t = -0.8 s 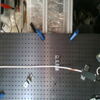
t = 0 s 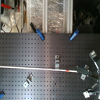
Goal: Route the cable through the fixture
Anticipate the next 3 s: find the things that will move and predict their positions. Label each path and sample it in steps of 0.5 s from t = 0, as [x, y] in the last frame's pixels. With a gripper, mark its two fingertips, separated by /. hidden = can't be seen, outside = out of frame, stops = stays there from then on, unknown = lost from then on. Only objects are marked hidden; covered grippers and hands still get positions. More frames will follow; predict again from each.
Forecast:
white cable with red tape: [44, 69] [41, 67] [40, 67] [39, 66] [37, 65] [36, 65] [36, 65]
robot's right gripper: [94, 74]/[94, 73] [91, 73]/[91, 72] [82, 68]/[83, 68] [80, 67]/[80, 66] [80, 66]/[80, 65] [74, 65]/[75, 64] [75, 64]/[75, 63]

